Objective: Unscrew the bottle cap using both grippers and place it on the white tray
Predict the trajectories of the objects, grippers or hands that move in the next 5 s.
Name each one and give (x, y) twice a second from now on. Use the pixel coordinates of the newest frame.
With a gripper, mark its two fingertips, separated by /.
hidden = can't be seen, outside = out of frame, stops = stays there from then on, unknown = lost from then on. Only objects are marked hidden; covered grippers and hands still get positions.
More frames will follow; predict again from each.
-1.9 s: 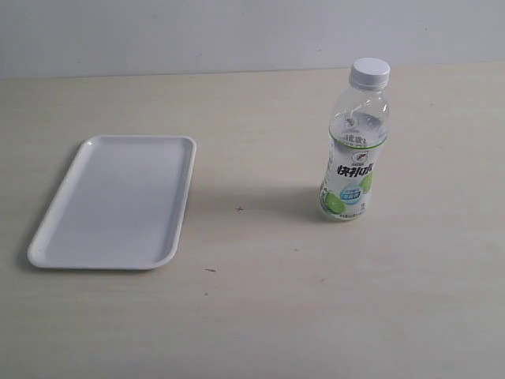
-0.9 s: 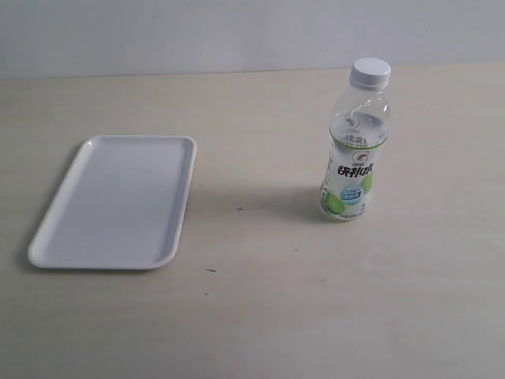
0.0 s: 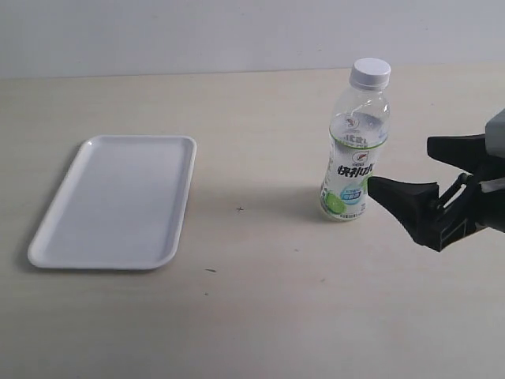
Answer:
clear plastic bottle with white cap: (355, 144) (355, 144) (355, 144) (355, 144) (353, 146) (349, 150) (343, 153) (340, 155) (341, 153) stops
robot's right gripper: (366, 183)/(421, 150) (356, 169)/(407, 140) (336, 165)/(379, 137) (321, 167)/(357, 136) (323, 162)/(346, 140) (317, 173)/(335, 145) (320, 171)/(338, 141) (316, 180)/(334, 148) stops

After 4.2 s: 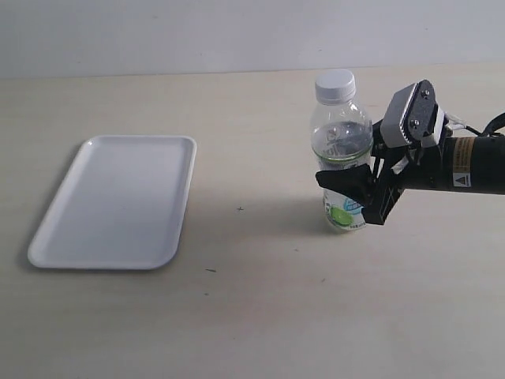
clear plastic bottle with white cap: (342, 152) (343, 152) (345, 151) (336, 152) (320, 155) (320, 156) (320, 157) (320, 157) (320, 161) (320, 165) (318, 161)
robot's left gripper: outside outside outside (164, 28)/(202, 40) (231, 40)/(285, 68) (253, 67)/(305, 89) (268, 101)/(319, 118) (270, 78)/(323, 92) (257, 97)/(304, 110) (262, 101)/(303, 109) (248, 74)/(292, 87)
robot's right gripper: (318, 179)/(336, 148) (318, 177)/(337, 147) (320, 177)/(338, 147) (310, 188)/(326, 154) (306, 191)/(323, 157) (307, 191)/(323, 158) (307, 195)/(322, 160) (307, 195)/(322, 160) (307, 197)/(322, 162) (313, 204)/(326, 168) (308, 193)/(324, 161)

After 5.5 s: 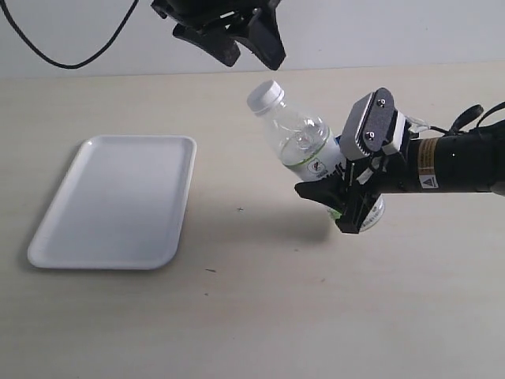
robot's left gripper: (238, 63)/(282, 67) (244, 66)/(292, 68) (244, 68)/(292, 69) (257, 98)/(303, 97) (260, 100)/(295, 100) (253, 97)/(287, 96) (252, 95)/(285, 92) (251, 94)/(287, 92) (245, 91)/(284, 89) (249, 95)/(288, 95) (249, 99)/(288, 98)
robot's right gripper: (299, 188)/(315, 155) (296, 176)/(316, 146) (289, 177)/(309, 149) (288, 182)/(306, 151) stops

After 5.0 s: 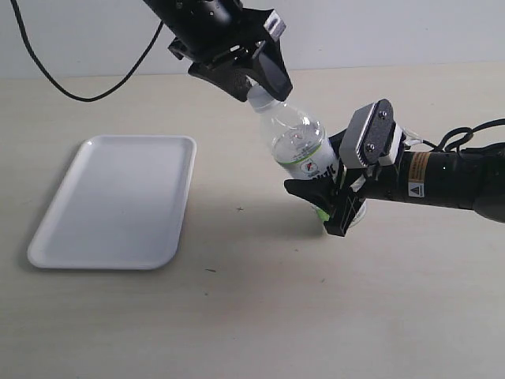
clear plastic bottle with white cap: (309, 157) (309, 157) (308, 156) (307, 153) (308, 153) (309, 152) (310, 151) stops
robot's left gripper: (249, 98)/(288, 98) (255, 99)/(283, 98) (256, 96)/(282, 99) (261, 87)/(277, 101) (269, 82)/(270, 107) (275, 79)/(263, 110) (283, 73)/(263, 107) (284, 72)/(264, 106) (282, 73)/(265, 106) (283, 75)/(296, 91) (296, 75)/(309, 71)

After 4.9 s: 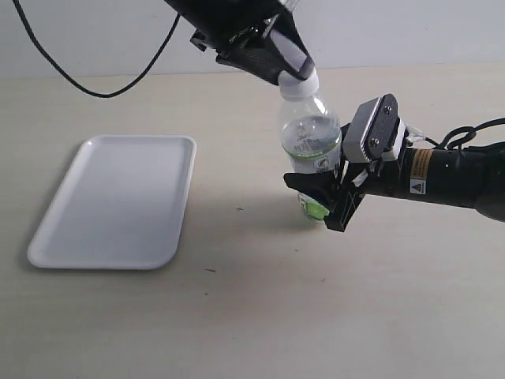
clear plastic bottle with white cap: (312, 148) (310, 156) (310, 155) (311, 155) (310, 155) (310, 156) (309, 158) stops
robot's left gripper: (284, 80)/(311, 76) (295, 58)/(296, 58) (242, 23)/(287, 55) (266, 63)/(316, 100) (285, 72)/(341, 87) (284, 74)/(338, 89) (272, 74)/(326, 90) (271, 75)/(326, 91) (277, 99)/(330, 118) (276, 102)/(326, 121) (281, 104)/(316, 117)
robot's right gripper: (285, 179)/(303, 147) (285, 187)/(302, 153) (285, 187)/(302, 153) (285, 186)/(302, 154) (285, 188)/(301, 155) (285, 188)/(301, 156) (284, 191)/(300, 158) stops

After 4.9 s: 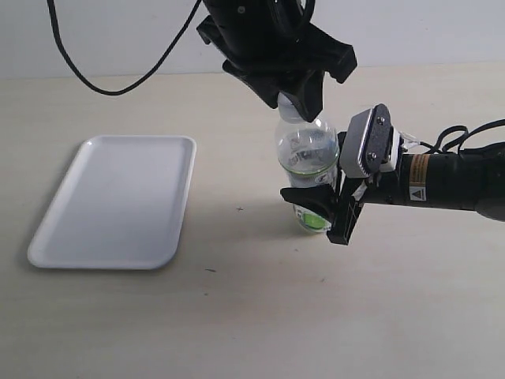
robot's left gripper: (281, 104)/(317, 118) (279, 105)/(316, 116) (277, 109)/(321, 105) (280, 110)/(322, 90) (285, 106)/(333, 78) (265, 97)/(358, 84) (241, 59)/(307, 100) (269, 85)/(338, 120) (272, 85)/(339, 119) (283, 87)/(331, 110) (283, 91)/(329, 114)

